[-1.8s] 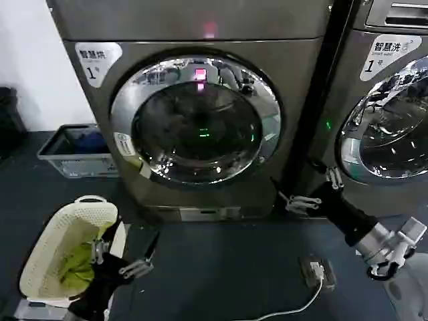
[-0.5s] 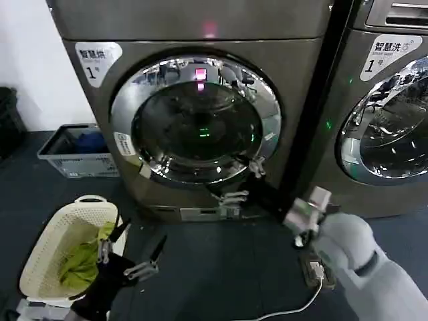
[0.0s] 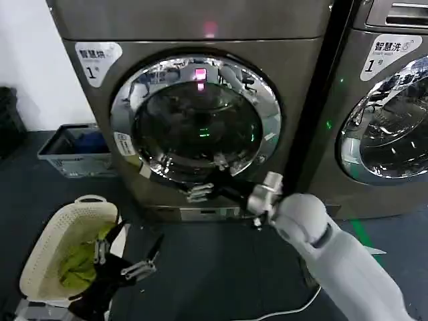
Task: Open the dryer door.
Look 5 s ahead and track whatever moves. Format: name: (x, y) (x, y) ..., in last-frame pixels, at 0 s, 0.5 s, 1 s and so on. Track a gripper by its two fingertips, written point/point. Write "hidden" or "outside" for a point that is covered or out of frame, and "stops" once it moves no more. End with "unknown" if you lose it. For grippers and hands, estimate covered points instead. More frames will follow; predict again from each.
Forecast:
round chrome-rimmed glass dryer door: (196, 121) (196, 121) (196, 121) (196, 121) (196, 121) (196, 121) (196, 121) (194, 121) (195, 123) (192, 126) (186, 131)
left gripper: (127, 219)/(163, 234) (128, 219)/(165, 234) (128, 219)/(165, 233) (129, 220)/(166, 234) (129, 220)/(166, 234) (130, 220)/(167, 235) (130, 218)/(167, 233) (130, 217)/(167, 233) (131, 217)/(168, 232) (118, 215)/(155, 228) (96, 210)/(132, 221)
right gripper: (174, 187)/(200, 154) (157, 184)/(182, 154) (145, 180)/(171, 154) (138, 178)/(160, 152) (131, 176)/(150, 149) (125, 175)/(143, 147) (120, 176)/(139, 147) (116, 174)/(136, 147) (111, 175)/(134, 146) (104, 183)/(128, 152) (97, 197)/(120, 162)

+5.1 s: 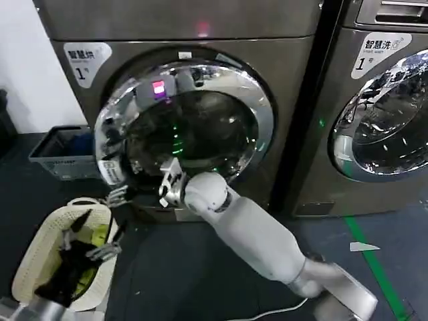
round chrome-rimmed glass dryer door: (185, 132) (183, 137) (184, 143) (189, 148) (193, 153) (196, 160) (201, 166) (207, 172) (215, 178) (218, 181) (218, 181)
left gripper: (92, 209)/(127, 219) (53, 205)/(91, 212) (35, 198)/(75, 204) (42, 193)/(81, 199) (51, 190)/(89, 196) (54, 187)/(93, 194) (60, 185)/(99, 192) (70, 183)/(108, 191) (87, 182)/(124, 190) (108, 181)/(144, 194) (138, 184)/(170, 212)
right gripper: (95, 200)/(118, 164) (90, 207)/(120, 171) (94, 220)/(125, 180) (108, 229)/(133, 188) (123, 243)/(142, 197) (137, 258)/(150, 208) (155, 273)/(161, 219) (175, 287)/(175, 231) (200, 294)/(193, 238) (230, 274)/(224, 225) (272, 237)/(281, 194)

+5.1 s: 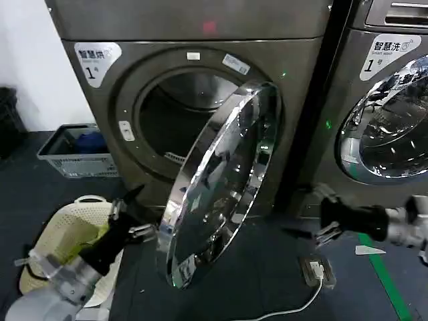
round chrome-rimmed glass dryer door: (218, 181) (233, 187) (252, 193) (276, 197) (314, 199) (346, 195) (357, 183) (363, 172) (364, 161) (362, 154) (361, 153)
left gripper: (144, 185)/(175, 215) (169, 190)/(197, 217) (193, 195)/(219, 225) (222, 203)/(246, 237) (259, 217)/(282, 253) (294, 213)/(314, 251) (317, 201)/(338, 237) (334, 191)/(356, 225) (346, 182)/(369, 214) (355, 172)/(379, 202) (350, 168)/(374, 199)
right gripper: (280, 229)/(293, 187) (326, 205)/(350, 171) outside outside outside outside outside outside outside outside outside

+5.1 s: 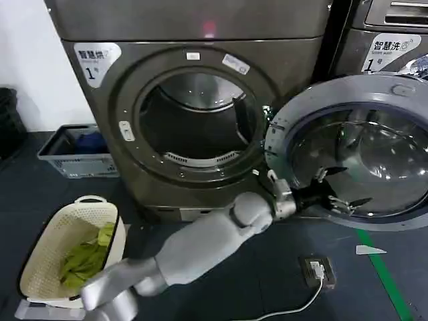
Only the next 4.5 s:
left gripper: (348, 168)/(372, 199) (338, 167)/(363, 199) (288, 179)/(307, 213) (237, 192)/(250, 227) (184, 204)/(193, 240) (128, 216)/(133, 249) (86, 226)/(86, 260) (65, 236)/(67, 269) (62, 236)/(62, 269) (60, 237)/(58, 270)

